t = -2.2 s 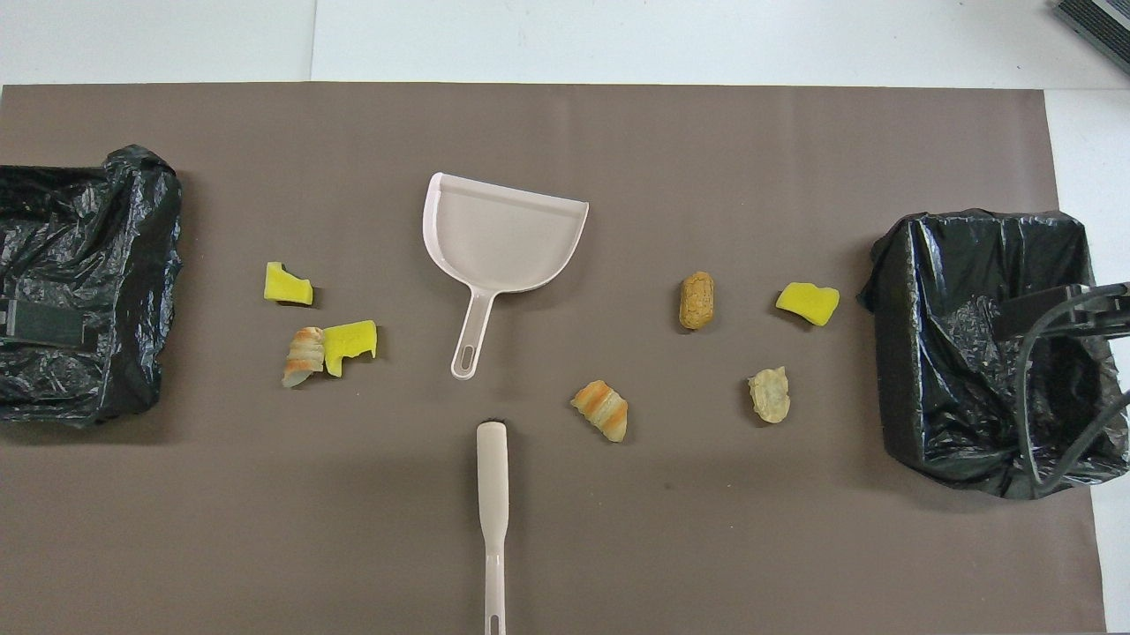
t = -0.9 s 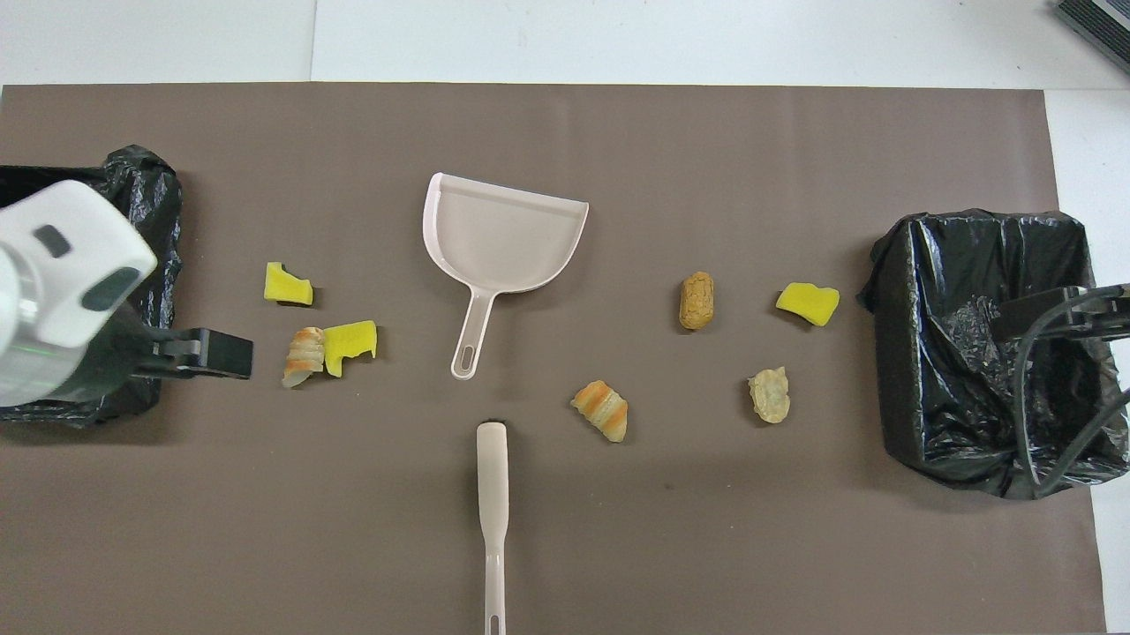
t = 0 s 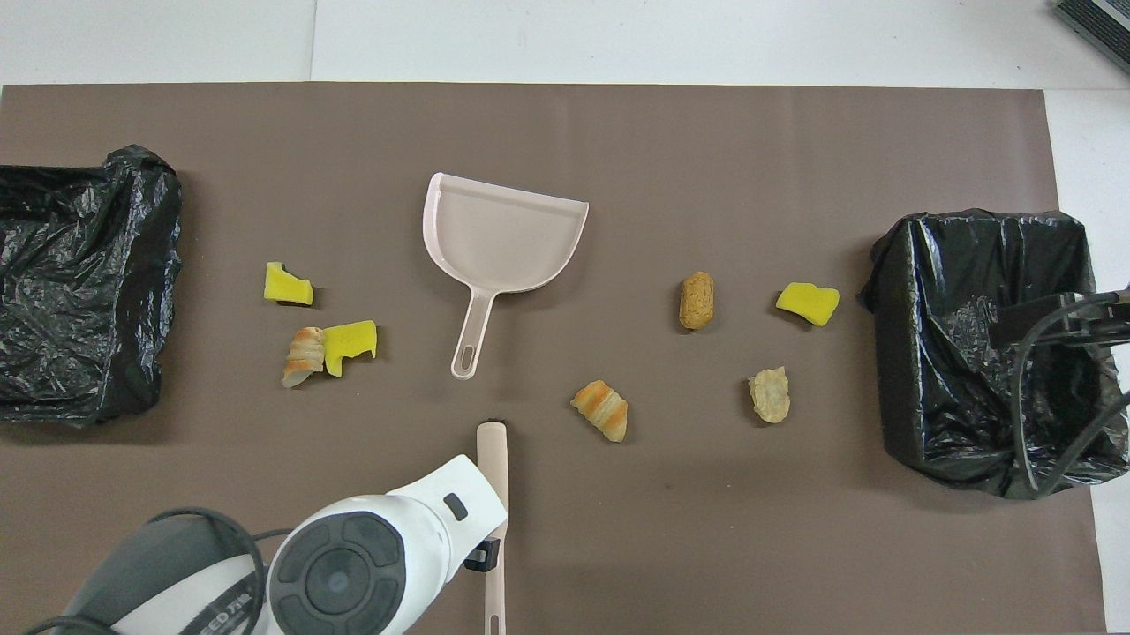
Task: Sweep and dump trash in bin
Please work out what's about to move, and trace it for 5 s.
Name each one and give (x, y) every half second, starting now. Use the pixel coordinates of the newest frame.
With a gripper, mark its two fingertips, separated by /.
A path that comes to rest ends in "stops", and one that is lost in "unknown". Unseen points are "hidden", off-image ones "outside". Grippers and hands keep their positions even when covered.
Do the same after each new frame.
beige hand brush: (493, 529) (493, 529) (493, 529) (485, 531) (440, 503) (330, 431) (195, 345) (211, 303) (202, 301) stops
robot's left gripper: (468, 541)/(387, 531) (529, 589)/(458, 580) (531, 582)/(464, 574) (505, 588)/(472, 585) (466, 570)/(446, 569) (333, 492)/(311, 494) (194, 404)/(172, 404) (212, 360)/(192, 359) (197, 357)/(176, 356) stops
robot's right gripper: (1099, 333)/(999, 335) (1099, 334)/(998, 337) (1098, 334)/(998, 337) (1098, 336)/(998, 339) (1083, 340)/(985, 343) (934, 315)/(851, 313) (743, 302)/(666, 291) (587, 319)/(518, 303) (514, 316)/(448, 303) (494, 326)/(445, 318) (489, 326)/(461, 321)

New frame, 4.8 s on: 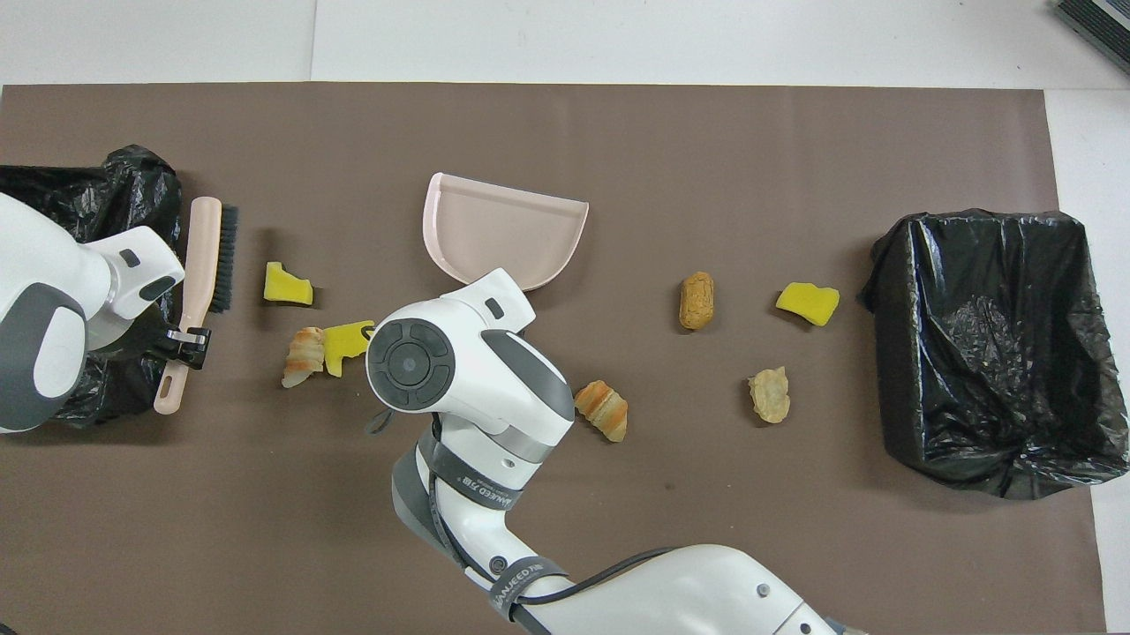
beige dustpan: (501, 250) (501, 245) (513, 226) (529, 236) (561, 262) (551, 294) (543, 324) (520, 339) (510, 341) (529, 318) (631, 290)
beige hand brush: (196, 302) (196, 302) (199, 303) (210, 325) (227, 354) (263, 372) (314, 391) (409, 406) (436, 405) (405, 386) (329, 360)
small yellow sponge piece: (288, 284) (288, 284) (288, 284) (288, 284) (293, 285) (315, 292) (354, 300) (475, 299) (502, 299) (523, 277) (621, 246)
notched yellow sponge piece: (350, 344) (350, 344) (350, 344) (350, 344) (352, 343) (364, 336) (392, 332) (477, 338) (509, 338) (536, 316) (638, 286)
striped croissant piece: (304, 355) (304, 355) (304, 355) (304, 355) (307, 355) (322, 355) (357, 358) (442, 362) (474, 363) (499, 343) (600, 321)
robot's left gripper: (195, 358)/(175, 357) (195, 358)/(175, 357) (198, 358)/(178, 357) (212, 378)/(193, 378) (224, 406)/(204, 407) (255, 427)/(236, 427) (332, 442)/(313, 443) (437, 454)/(419, 456) (455, 459)/(436, 462) (428, 437)/(408, 442) (344, 419)/(322, 422)
robot's right gripper: (491, 326)/(458, 320) (488, 322)/(466, 318) (536, 294)/(512, 297) (605, 285)/(586, 300) (659, 273)/(653, 295) (648, 299)/(647, 321) (626, 310)/(626, 332) (596, 326)/(596, 348) (586, 327)/(586, 348) (605, 302)/(606, 324) (729, 262)/(732, 287)

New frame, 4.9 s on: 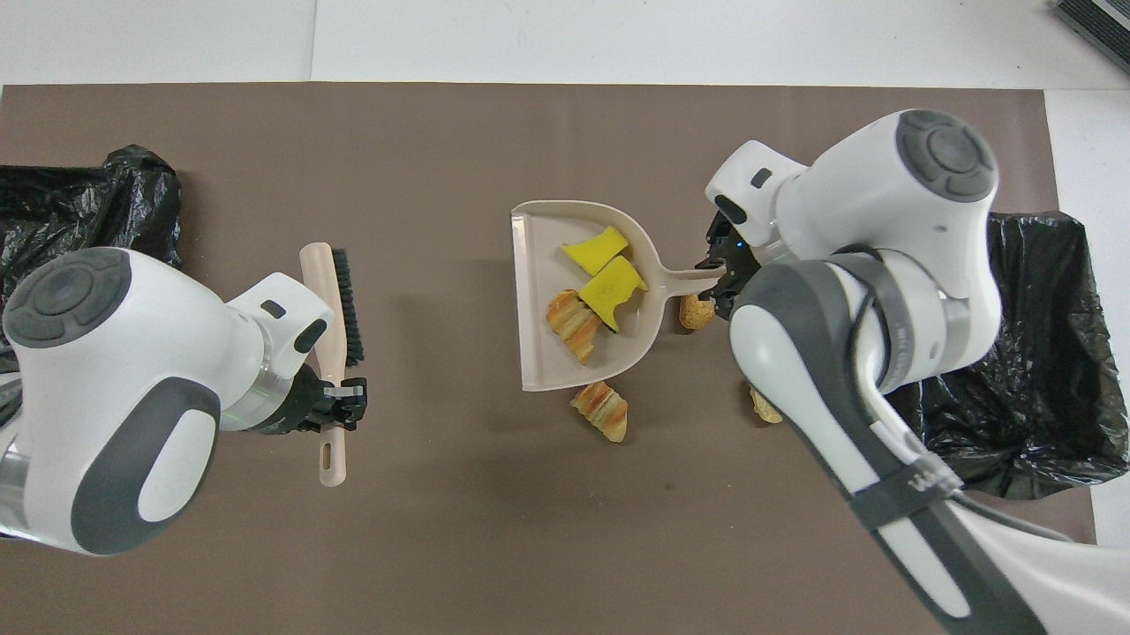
beige dustpan: (604, 293) (771, 277) (963, 292) (1064, 327) (1090, 341) (1111, 367) (1125, 356) (1128, 355) (1127, 353) (1097, 345) (961, 297)
beige hand brush: (330, 360) (323, 362) (364, 386) (420, 408) (502, 451) (527, 483) stops
small yellow sponge piece: (595, 249) (756, 231) (940, 245) (1041, 279) (1055, 292) (1076, 313) (1097, 307) (1103, 312) (1036, 318) (978, 289) hidden
notched yellow sponge piece: (611, 289) (778, 270) (964, 284) (1068, 320) (1089, 333) (1098, 357) (1103, 352) (1100, 357) (1017, 370) hidden (1043, 367)
striped croissant piece: (572, 323) (745, 312) (933, 326) (1029, 359) (1041, 368) (966, 393) (944, 402) stops
robot's left gripper: (351, 418)/(330, 422) (336, 422)/(314, 424) (373, 445)/(351, 446) (439, 468)/(417, 469) (520, 504)/(500, 506) (541, 539)/(522, 541) (543, 538)/(524, 540) (546, 543)/(524, 545) (561, 530)/(492, 537) (512, 467)/(439, 477) (374, 384)/(297, 397)
robot's right gripper: (702, 269)/(704, 294) (880, 244)/(885, 268) (1068, 252)/(1075, 277) outside outside outside outside outside outside outside (1102, 339)/(1086, 364)

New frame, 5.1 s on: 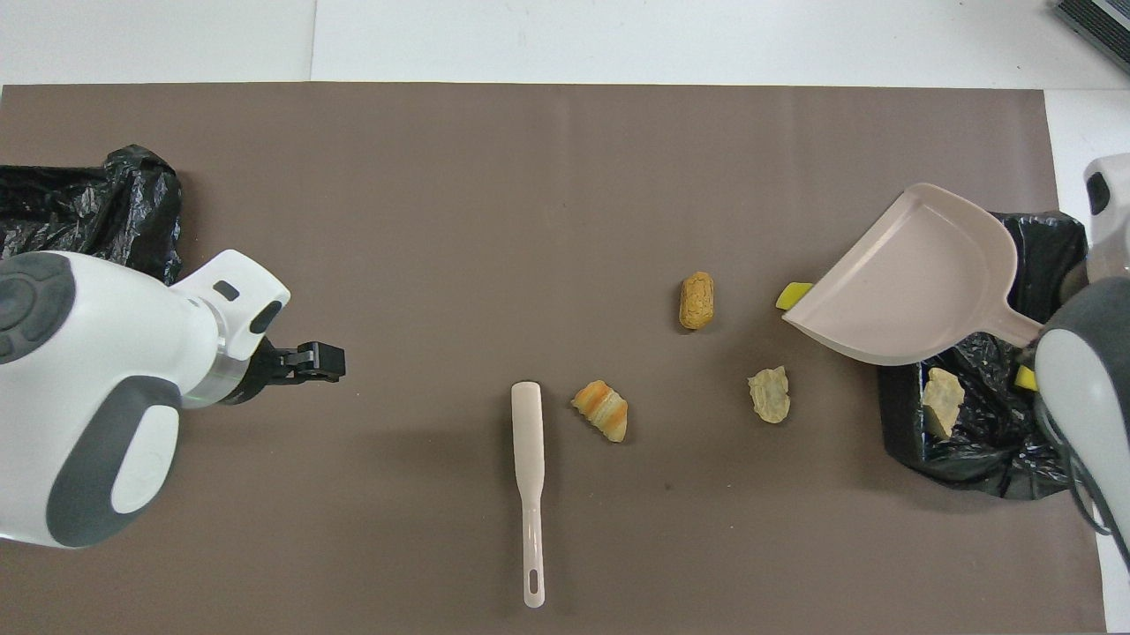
beige dustpan: (923, 284) (796, 230) (627, 233) (561, 230) (549, 234) stops
beige hand brush: (530, 490) (530, 490) (530, 490) (530, 490) (530, 490) (530, 490) (530, 490) (530, 490) (530, 490) (547, 494) (642, 485)
robot's left gripper: (329, 369)/(252, 382) (205, 344)/(122, 350) (118, 349)/(19, 353) (118, 337)/(21, 341) (134, 304)/(39, 308) (166, 270)/(77, 273) (249, 218)/(164, 230) (427, 214)/(353, 215) (526, 246)/(457, 245) (567, 294)/(503, 289) (565, 300)/(511, 298)
robot's right gripper: (1047, 333)/(1026, 354) (848, 304)/(822, 313) (654, 304)/(629, 306) (559, 291)/(536, 290) (573, 297)/(504, 295) (571, 407)/(495, 404) (576, 496)/(504, 493) (557, 528)/(499, 527) (549, 528)/(511, 527) (552, 535)/(533, 534) (640, 554)/(619, 550)

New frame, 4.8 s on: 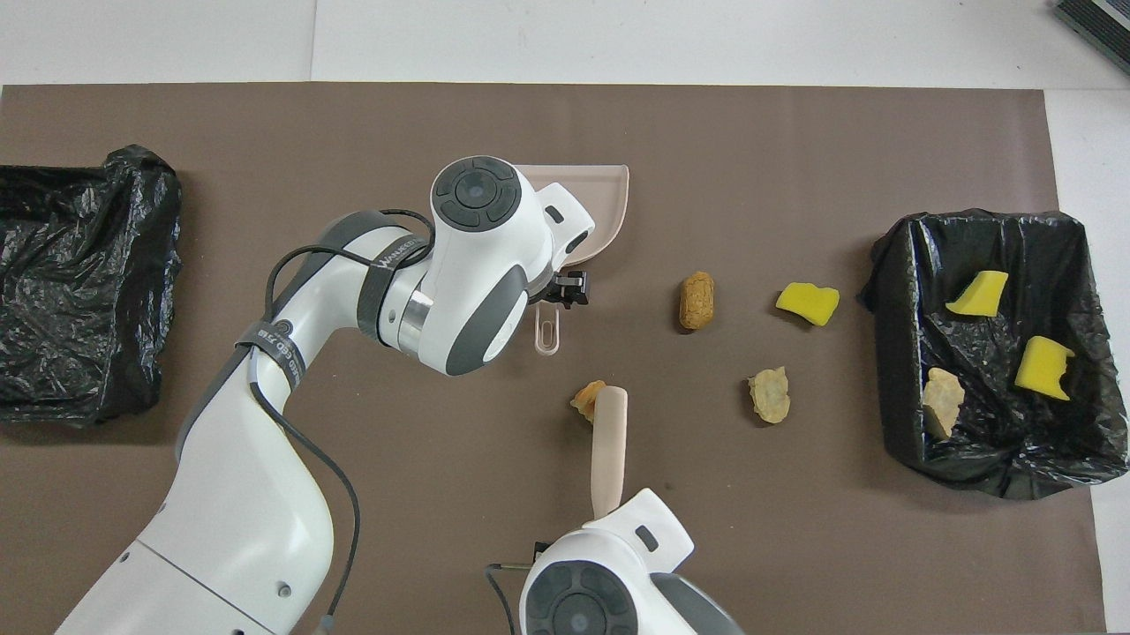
beige dustpan: (549, 235) (534, 224) (482, 195) (406, 258) (389, 347) (395, 393) (415, 414) stops
beige hand brush: (606, 499) (724, 454) (816, 400) (838, 393) (781, 406) (775, 381) (795, 344) (701, 366) (586, 395) (519, 414) (681, 395)
striped croissant piece: (600, 409) (600, 409) (600, 409) (600, 409) (600, 409) (600, 409) (600, 409) (600, 409) hidden (572, 453) (572, 453)
pale striped pastry piece: (768, 393) (768, 393) (768, 393) (768, 393) (742, 409) (714, 437) (708, 443) (708, 443) (708, 443) hidden (708, 443)
brown bread nugget: (696, 300) (696, 300) (696, 300) (696, 300) (696, 300) (676, 294) (671, 293) (613, 320) (530, 349) hidden (496, 353)
yellow sponge piece: (807, 302) (807, 302) (807, 302) (805, 302) (744, 303) (718, 308) (725, 316) (651, 358) (559, 401) (502, 425) (525, 425)
robot's left gripper: (566, 299)/(508, 295) (543, 300)/(522, 299) (437, 275)/(414, 268) (318, 323)/(300, 308) (304, 425)/(290, 407) (300, 460)/(288, 440) (327, 477)/(316, 456) (334, 471)/(324, 450) stops
robot's right gripper: (610, 553)/(590, 550) (720, 512)/(699, 507) (825, 444)/(804, 441) (861, 428)/(841, 428) (803, 443)/(785, 447) (779, 432)/(761, 437) (839, 372)/(821, 379) (728, 394)/(712, 403) (605, 444)/(588, 451) (531, 460)/(513, 465) (706, 436)/(686, 438)

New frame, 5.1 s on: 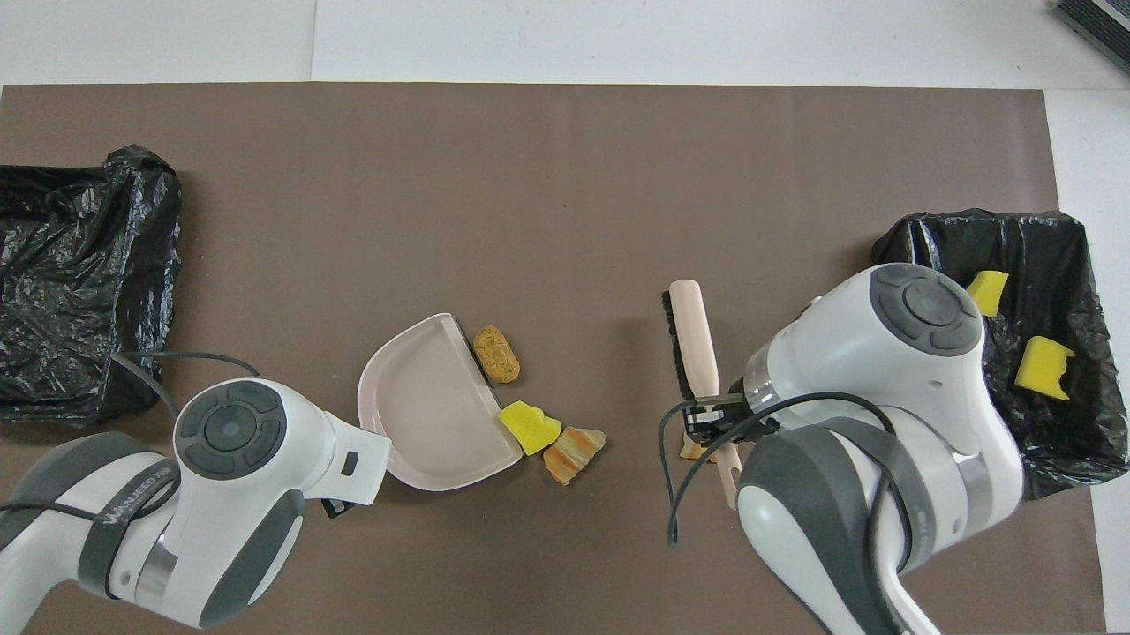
beige hand brush: (704, 392) (773, 478) (777, 514) (688, 518) (592, 507) (497, 475) (502, 449) (588, 403) (592, 392) (475, 435) (482, 457)
striped croissant piece: (572, 453) (572, 453) (572, 453) (572, 453) (556, 446) (488, 426) (439, 418) stops
pale striped pastry piece: (708, 443) (708, 443) (708, 443) (668, 425) (611, 394) (560, 354) (553, 344) (553, 344) (550, 345) (481, 374) (512, 365)
brown bread nugget: (496, 353) (496, 353) (496, 353) (496, 353) (496, 353) (477, 343) (462, 332) (461, 330) (460, 330) (444, 335) (427, 342)
yellow sponge piece: (528, 425) (528, 425) (528, 425) (528, 425) (509, 425) (442, 428) (400, 406) (394, 392) stops
robot's right gripper: (726, 436)/(706, 437) (796, 522)/(777, 521) (786, 556)/(768, 554) (695, 567)/(678, 560) (580, 555)/(564, 547) (508, 510)/(490, 507) (474, 514)/(454, 514) (616, 442)/(596, 445) (624, 422)/(608, 430) (501, 475)/(484, 484) (509, 502)/(491, 511)

